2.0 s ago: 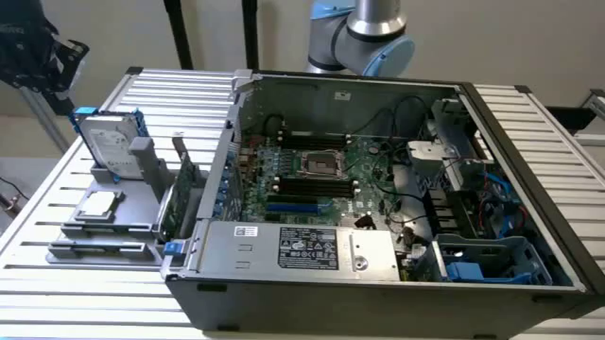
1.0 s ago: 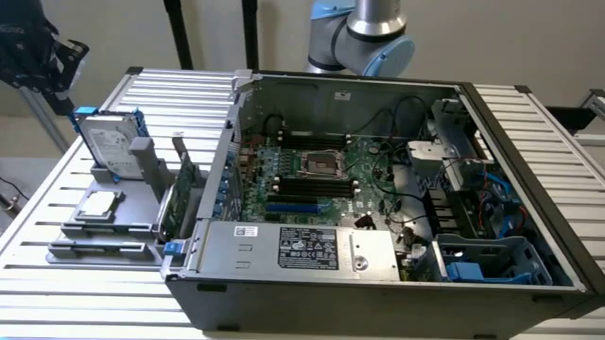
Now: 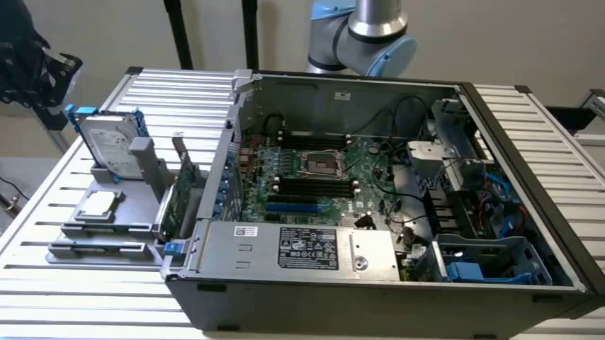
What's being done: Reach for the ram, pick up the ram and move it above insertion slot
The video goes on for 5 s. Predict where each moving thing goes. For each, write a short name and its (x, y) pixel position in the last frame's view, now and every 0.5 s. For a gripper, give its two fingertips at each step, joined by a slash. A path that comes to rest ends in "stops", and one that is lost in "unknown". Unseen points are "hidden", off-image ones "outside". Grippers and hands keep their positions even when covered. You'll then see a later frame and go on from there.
gripper: (62, 122)/(62, 122) (59, 136)/(58, 136) (54, 153)/(54, 153) (53, 169)/(53, 169) (65, 174)/(64, 174) (69, 176)/(68, 176) (69, 177)/(69, 177) (70, 179)/(69, 179) stops

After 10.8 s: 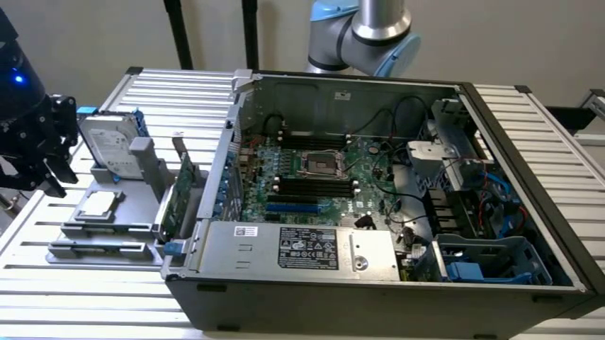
gripper: (70, 185)/(63, 193) (75, 183)/(62, 200) (79, 188)/(65, 205) (82, 192)/(69, 209) (84, 196)/(71, 213) (85, 201)/(73, 218) (85, 205)/(73, 222) (84, 209)/(72, 225) (86, 212)/(74, 229) (89, 216)/(77, 233) (91, 220)/(80, 237)

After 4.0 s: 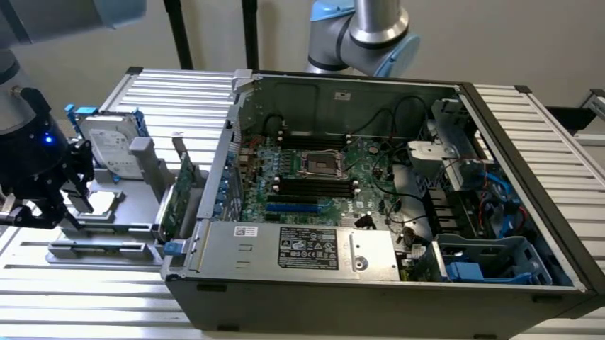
gripper: (86, 212)/(74, 229) (89, 216)/(77, 233) (91, 220)/(80, 237) (94, 223)/(83, 240) (96, 227)/(86, 243) (99, 229)/(89, 246) (101, 231)/(92, 248) (102, 234)/(94, 250) (104, 237)/(96, 253) stops

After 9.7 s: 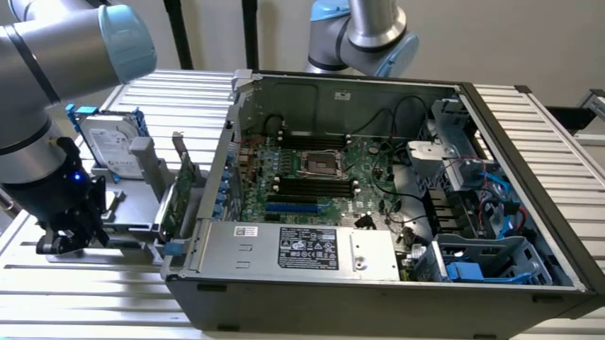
green RAM stick: (96, 245) (93, 239) (89, 233) (86, 228) (87, 219) (88, 211) (89, 203) (92, 194) (98, 184) (106, 174) (115, 164)
gripper: (101, 244)/(100, 246) (98, 240)/(97, 242) (94, 235)/(92, 237) (89, 228)/(88, 230) (87, 220)/(86, 222) (90, 212)/(89, 214) (95, 203)/(94, 205) (101, 193)/(100, 196) (108, 183)/(107, 185) (116, 173)/(115, 175) (125, 162)/(124, 164)

